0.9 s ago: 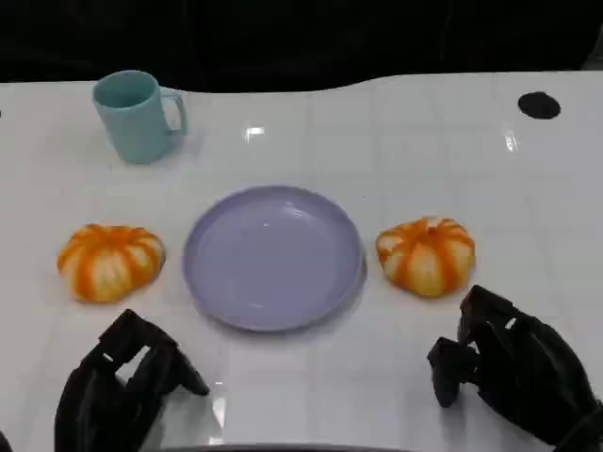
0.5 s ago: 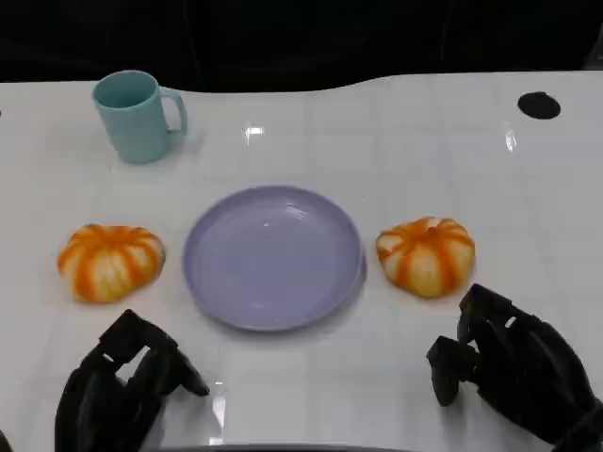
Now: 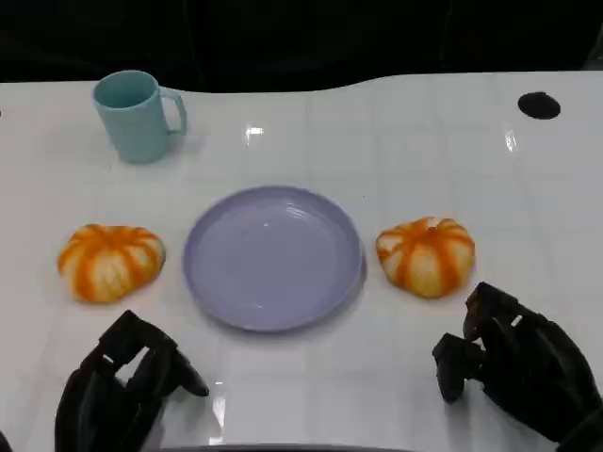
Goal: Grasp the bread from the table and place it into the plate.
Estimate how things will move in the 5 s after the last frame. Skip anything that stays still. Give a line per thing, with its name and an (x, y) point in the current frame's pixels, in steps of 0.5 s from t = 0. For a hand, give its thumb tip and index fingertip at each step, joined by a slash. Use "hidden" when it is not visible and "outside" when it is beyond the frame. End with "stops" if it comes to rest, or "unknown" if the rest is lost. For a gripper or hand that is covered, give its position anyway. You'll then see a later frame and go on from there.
orange striped bread roll: (426, 257) (426, 257) (426, 257) (426, 257) (426, 257) (426, 257) (424, 258) (427, 266) (428, 233) (342, 207) (284, 215)
right robot hand: (450, 401)/(468, 339) (473, 315)/(432, 282) (465, 316)/(422, 239) (459, 315)/(413, 214) (454, 311)/(405, 215) (451, 312)/(405, 223) (439, 304)/(401, 230) (427, 300)/(404, 248) (422, 272)/(417, 214) (340, 250)/(334, 188) (291, 257)/(271, 196)

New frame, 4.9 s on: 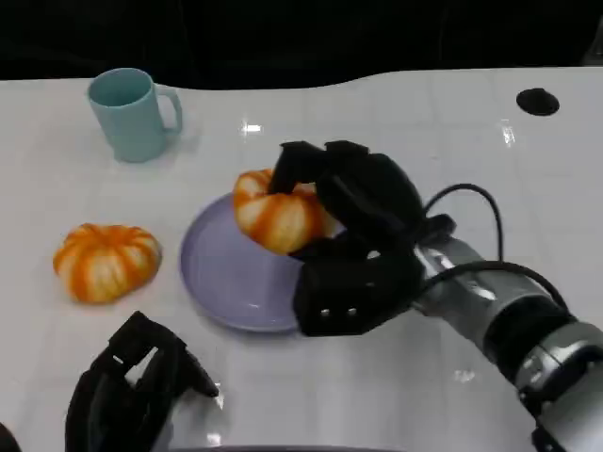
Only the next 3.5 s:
orange striped bread roll: (284, 212) (285, 228) (280, 244) (275, 255) (281, 257) stops
right robot hand: (289, 254)/(271, 193) (296, 266)/(271, 210) (292, 273)/(262, 212) (278, 272)/(250, 192) (282, 266)/(256, 174) (329, 283)/(304, 188) (418, 313)/(374, 259) (448, 332)/(439, 324)

